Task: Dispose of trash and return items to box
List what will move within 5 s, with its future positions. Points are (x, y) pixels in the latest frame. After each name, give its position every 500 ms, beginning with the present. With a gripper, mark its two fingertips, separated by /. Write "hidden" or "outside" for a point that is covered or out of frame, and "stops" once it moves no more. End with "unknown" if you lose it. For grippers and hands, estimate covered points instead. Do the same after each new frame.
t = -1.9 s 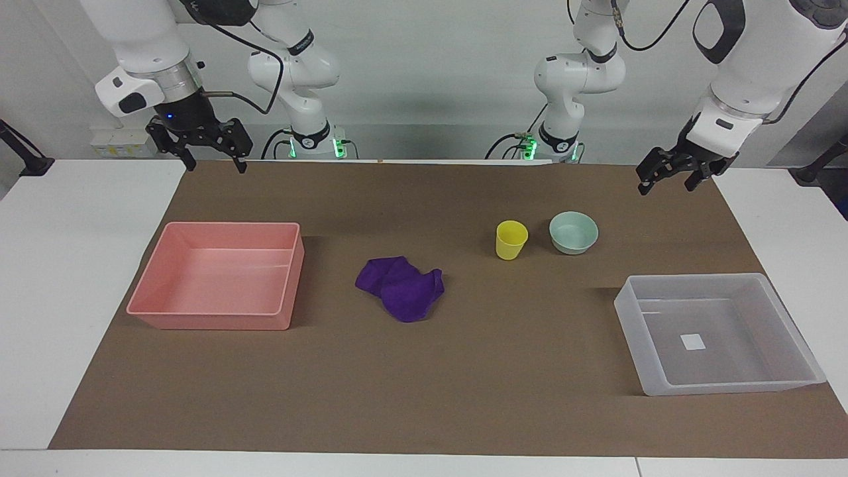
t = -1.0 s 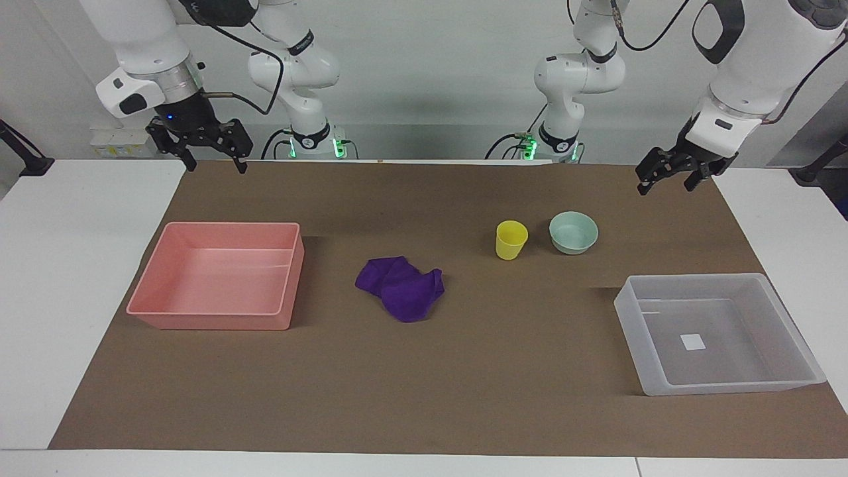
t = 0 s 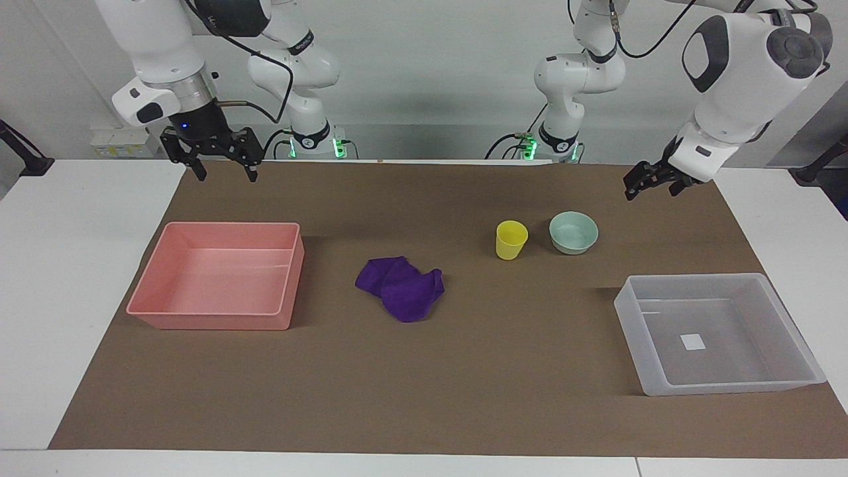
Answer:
purple cloth: (400, 288) (400, 288) (400, 288) (400, 288) (401, 288) (397, 286) (382, 270) (311, 247) (239, 256) (225, 275) (235, 283)
pale green bowl: (574, 232) (574, 232) (574, 232) (574, 232) (582, 224) (617, 222) (691, 255) (706, 309) (696, 328) stops
robot's left gripper: (631, 196)/(672, 192) (601, 219)/(637, 215) (577, 234)/(609, 231) (579, 235)/(594, 234) (590, 232)/(591, 232) (628, 215)/(630, 215) (714, 252)/(716, 252) (726, 315)/(727, 315) (706, 326)/(708, 325) (715, 328)/(741, 319) (672, 264)/(709, 258)
robot's right gripper: (204, 177)/(251, 178) (273, 213)/(318, 213) (357, 269)/(397, 268) (391, 288)/(428, 285) (391, 290)/(426, 288) (401, 287)/(409, 287) (379, 259)/(383, 260) (313, 226)/(318, 226) (214, 246)/(219, 246) (224, 273)/(229, 273) (221, 276)/(241, 275)

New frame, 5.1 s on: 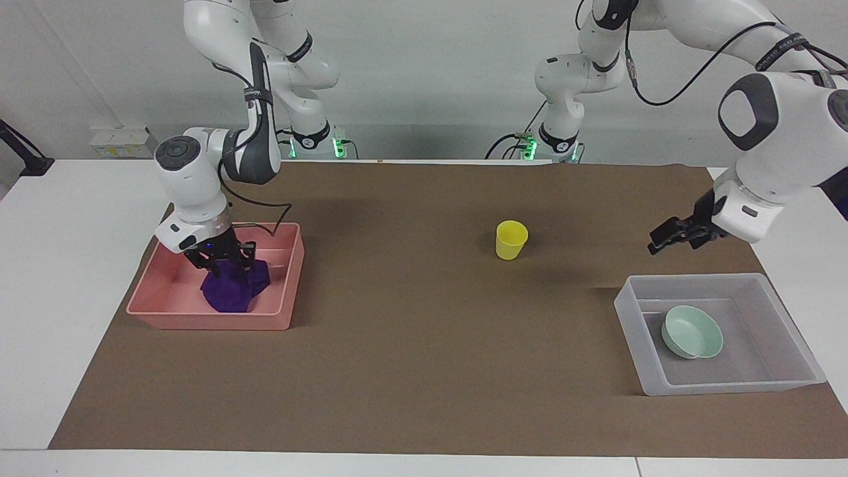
yellow cup: (511, 240) (511, 240) (511, 240) (512, 240) (529, 236) (620, 235) (700, 276) (710, 313) (698, 330) stops
robot's left gripper: (654, 251)/(692, 246) (556, 237)/(592, 237) (510, 233)/(544, 235) (518, 243)/(532, 244) (531, 239)/(532, 239) (629, 229)/(630, 229) (731, 266)/(732, 266) (723, 314)/(724, 314) (707, 323)/(716, 320) (719, 317)/(750, 307) (693, 240)/(734, 234)
robot's right gripper: (220, 276)/(245, 275) (240, 255)/(280, 260) (211, 187)/(256, 194) (184, 154)/(230, 160) (188, 156)/(234, 161) (188, 157)/(234, 162) (189, 157)/(235, 162) stops

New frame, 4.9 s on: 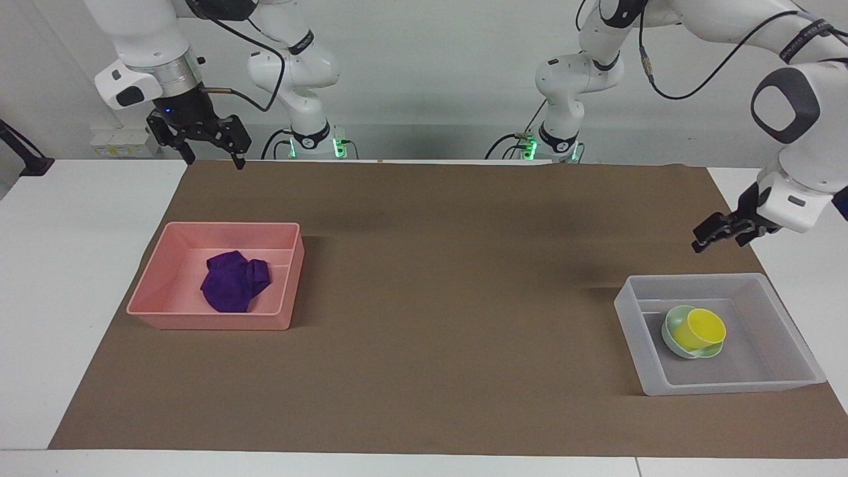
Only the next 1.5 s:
robot's left gripper: (699, 249)/(739, 243) (656, 205)/(698, 200) (647, 203)/(688, 198) (649, 193)/(689, 189)

